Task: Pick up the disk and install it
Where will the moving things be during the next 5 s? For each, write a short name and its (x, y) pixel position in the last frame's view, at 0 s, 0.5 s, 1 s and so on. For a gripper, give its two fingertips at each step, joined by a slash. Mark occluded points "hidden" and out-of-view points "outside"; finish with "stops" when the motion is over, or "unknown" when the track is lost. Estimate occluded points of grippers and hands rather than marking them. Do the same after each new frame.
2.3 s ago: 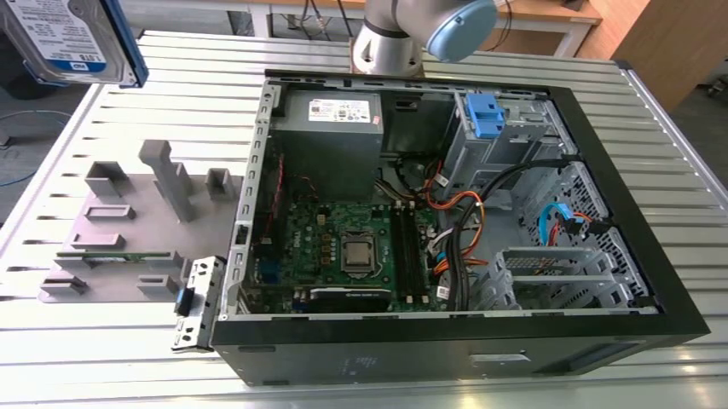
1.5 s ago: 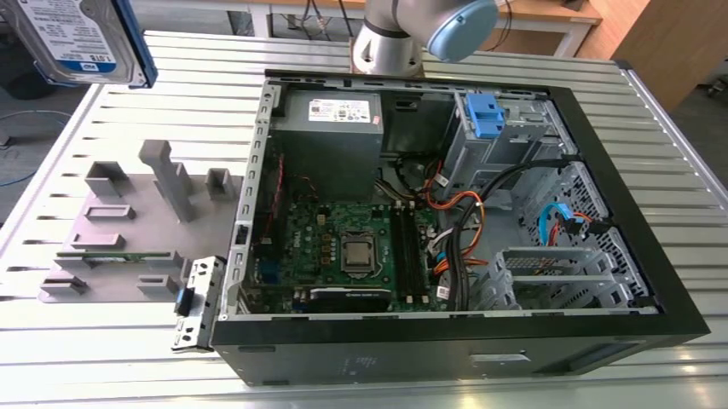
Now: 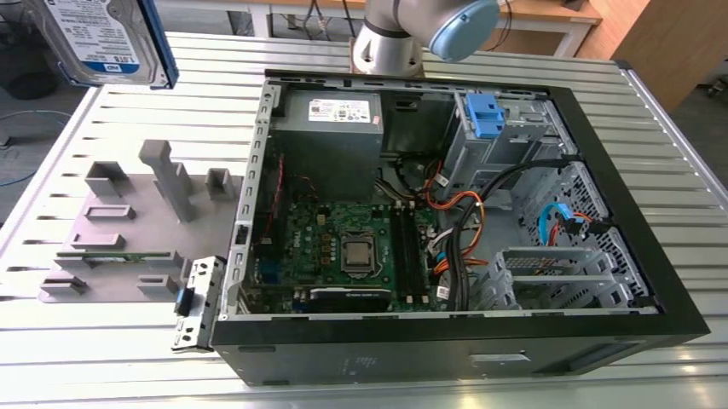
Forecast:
hard drive in blue caddy: (96, 22) (104, 22) (113, 22) (122, 23) (132, 23) (142, 24) (153, 24) (164, 24) (174, 25) (184, 25) (195, 25)

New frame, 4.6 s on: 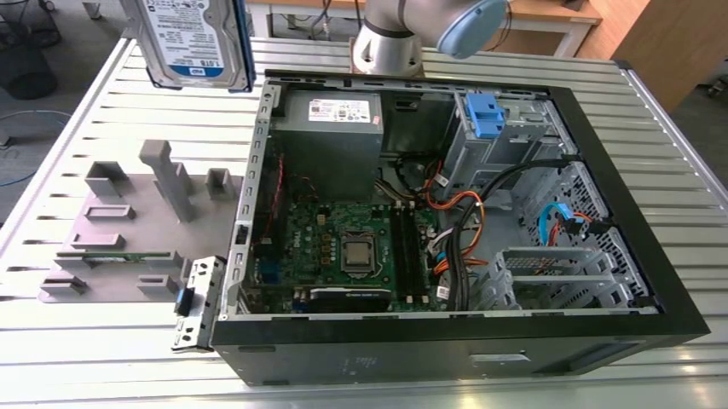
hard drive in blue caddy: (187, 25) (197, 25) (207, 25) (217, 25) (227, 26) (237, 26) (248, 26) (258, 26) (267, 26) (276, 27) (286, 27)

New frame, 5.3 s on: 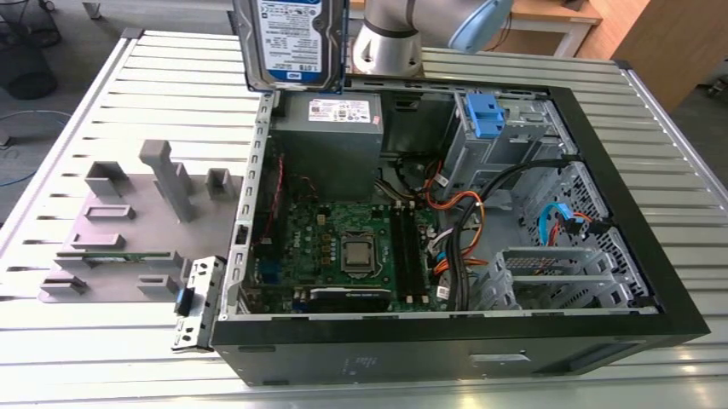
hard drive in blue caddy: (291, 27) (301, 27) (310, 28) (320, 28) (329, 28) (338, 28) (347, 29) (357, 29) (366, 30) (375, 30) (384, 30)

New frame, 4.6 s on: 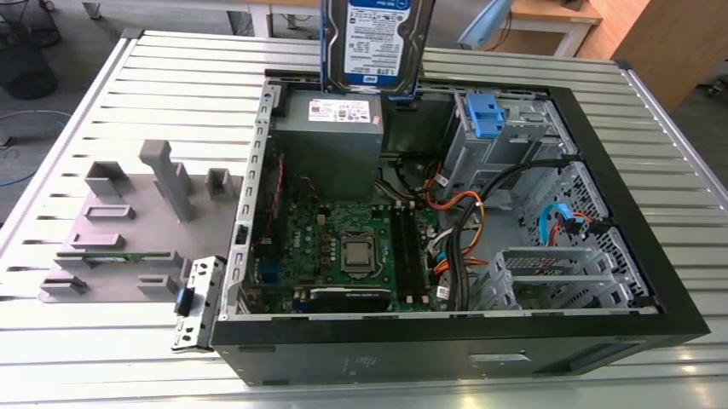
hard drive in blue caddy: (377, 30) (386, 30) (395, 30) (403, 31) (411, 31) (418, 31) (425, 31) (433, 32) (440, 32) stops

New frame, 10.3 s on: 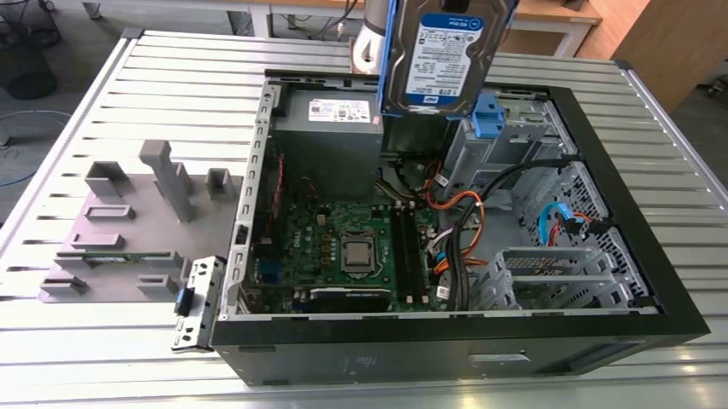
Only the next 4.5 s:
hard drive in blue caddy: (446, 47) (447, 49) (447, 52) (448, 56) (449, 59) (450, 63) (452, 66) (452, 71) (454, 76) (455, 81)
gripper: outside/(452, 9) outside/(453, 11) (449, 0)/(454, 13) (450, 3)/(455, 16) (451, 5)/(456, 19) (452, 8)/(457, 22) (454, 12)/(459, 26) (455, 16)/(460, 30) (457, 21)/(462, 35) (459, 26)/(464, 40)

